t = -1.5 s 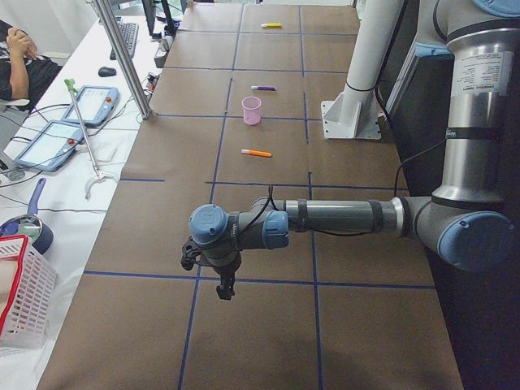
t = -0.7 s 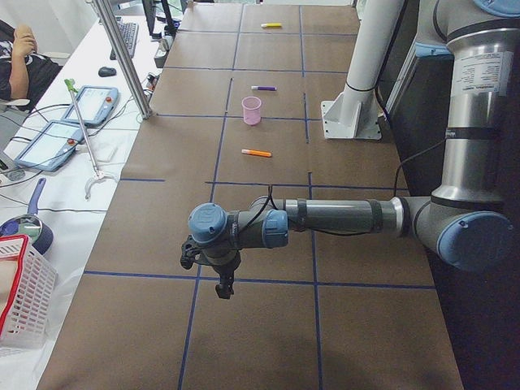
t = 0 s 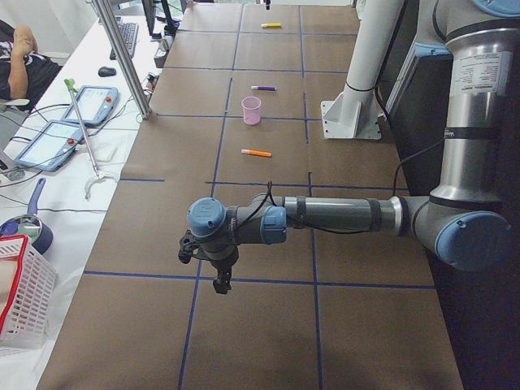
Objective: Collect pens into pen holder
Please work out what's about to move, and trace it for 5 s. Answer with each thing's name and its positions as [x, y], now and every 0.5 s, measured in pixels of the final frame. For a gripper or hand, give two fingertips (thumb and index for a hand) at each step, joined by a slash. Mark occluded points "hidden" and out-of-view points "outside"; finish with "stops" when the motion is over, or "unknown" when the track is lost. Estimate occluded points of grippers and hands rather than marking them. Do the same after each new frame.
hand on the left: [22, 28]/[27, 28] [22, 30]/[28, 32] [21, 32]/[29, 36] [21, 33]/[30, 40] stops
robot's left gripper: [228, 288]/[235, 259] [226, 282]/[234, 254] [225, 279]/[234, 252] [224, 279]/[234, 252] [221, 262]/[229, 237] [217, 226]/[224, 205] [223, 211]/[230, 192] [230, 214]/[236, 196] [232, 223]/[238, 204] stops
robot's right gripper: [268, 10]/[265, 3] [271, 19]/[269, 13] [271, 24]/[269, 18] stops

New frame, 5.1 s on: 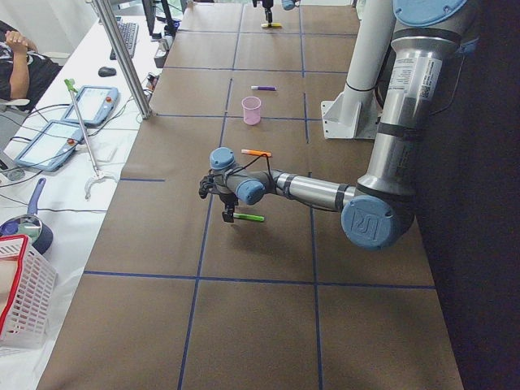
green pen: [248, 217] [247, 214] [239, 199] [213, 160] [217, 126] [222, 93] [235, 89] [243, 95] [250, 101] [253, 105] [255, 109]
robot's left gripper: [232, 220]/[236, 209] [234, 215]/[235, 212] [230, 207]/[231, 204] [200, 162]/[202, 159] [189, 106]/[191, 104] [209, 85]/[210, 82] [224, 83]/[226, 81] [232, 90]/[233, 87] [240, 96]/[241, 93] [241, 97]/[243, 95] [239, 99]/[244, 88]

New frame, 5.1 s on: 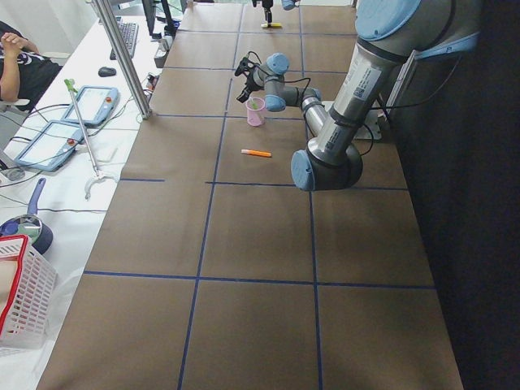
yellow pen: [271, 25] [271, 25] [271, 25] [271, 25] [264, 22] [256, 19] [249, 17] [244, 17] [241, 20] [242, 38] [244, 56]
robot's left gripper: [238, 99]/[245, 87] [230, 103]/[237, 88] [228, 113]/[233, 97] [230, 120]/[235, 104] [229, 125]/[234, 110] [233, 139]/[239, 124] [239, 145]/[246, 131] [237, 155]/[245, 142] [241, 157]/[248, 143] stops
robot's right gripper: [269, 28]/[267, 21] [269, 28]/[267, 21] [269, 28]/[267, 21] [269, 28]/[268, 24] [268, 27]/[267, 26] [257, 25]/[256, 23] [243, 16]/[242, 14] [236, 12]/[235, 11] [236, 19]/[235, 18] [236, 39]/[235, 38] [240, 61]/[239, 60]

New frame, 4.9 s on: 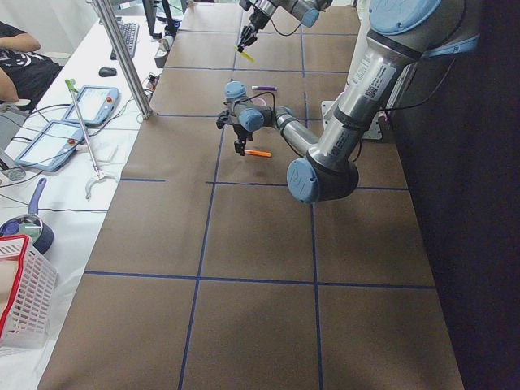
orange pen: [257, 153] [257, 153] [257, 153] [257, 153] [257, 153] [257, 153] [257, 153] [250, 146] [242, 138] [234, 127] [225, 103]
yellow pen: [244, 54] [247, 69] [251, 85] [254, 98] [255, 103] [255, 106] [255, 106] hidden hidden hidden hidden
robot's left gripper: [243, 155]/[250, 142] [243, 155]/[251, 141] [244, 156]/[251, 142] [245, 156]/[252, 142] [245, 156]/[252, 142] [245, 156]/[252, 142] [245, 156]/[252, 143] [248, 153]/[250, 150] [243, 150]/[244, 147] [224, 127]/[225, 124] [214, 98]/[215, 95]
robot's right gripper: [240, 58]/[239, 56] [239, 77]/[238, 75] [240, 91]/[239, 90] [243, 97]/[242, 96] [244, 99]/[242, 96] [243, 95]/[239, 88] [239, 75]/[236, 67] [238, 67]/[235, 59] [238, 61]/[236, 53] [241, 67]/[239, 58] [250, 80]/[249, 70]

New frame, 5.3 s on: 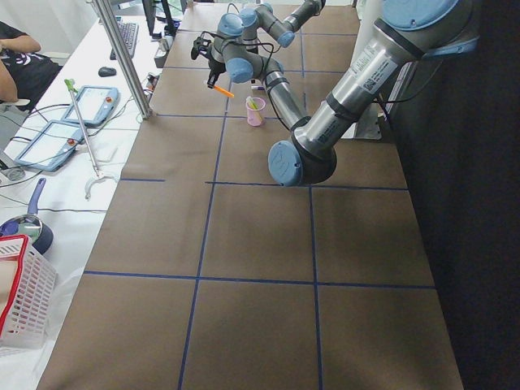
orange pen: [221, 90] [219, 83] [219, 79] [225, 83] [230, 88] [237, 93] [247, 101] [253, 106] stops
robot's left gripper: [210, 88]/[211, 85] [204, 78]/[205, 75] [208, 74]/[209, 70] [213, 74]/[213, 71] [218, 84]/[219, 81] [233, 92]/[233, 89] [243, 101]/[244, 98] [247, 101]/[248, 98] [246, 103]/[251, 91] [237, 104]/[243, 87] [218, 110]/[224, 93]
robot's right gripper: [253, 83]/[252, 74] [256, 88]/[256, 77] [257, 89]/[257, 79] [258, 91]/[259, 81] stops

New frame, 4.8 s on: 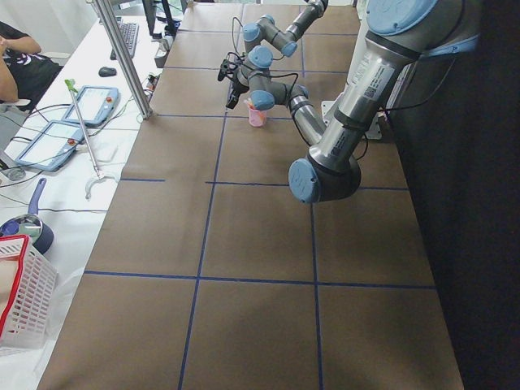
purple pen: hidden hidden [263, 87] [262, 86] [258, 85] [250, 82] [244, 78] [241, 73] [238, 69] [245, 81] [250, 90]
robot's left gripper: [228, 107]/[234, 90] [206, 115]/[212, 97] [190, 130]/[199, 112] [180, 155]/[191, 136] [162, 194]/[176, 173] [160, 253]/[175, 228] [184, 291]/[199, 264] [193, 300]/[207, 272] stops
robot's right gripper: [258, 93]/[259, 83] [259, 93]/[259, 84] [259, 91]/[259, 87] [257, 89]/[257, 87] [253, 87]/[253, 85] [243, 83]/[243, 81] [230, 79]/[230, 77] [223, 61]/[222, 59] [231, 68]/[230, 66] [244, 83]/[243, 81] [243, 92]/[243, 90]

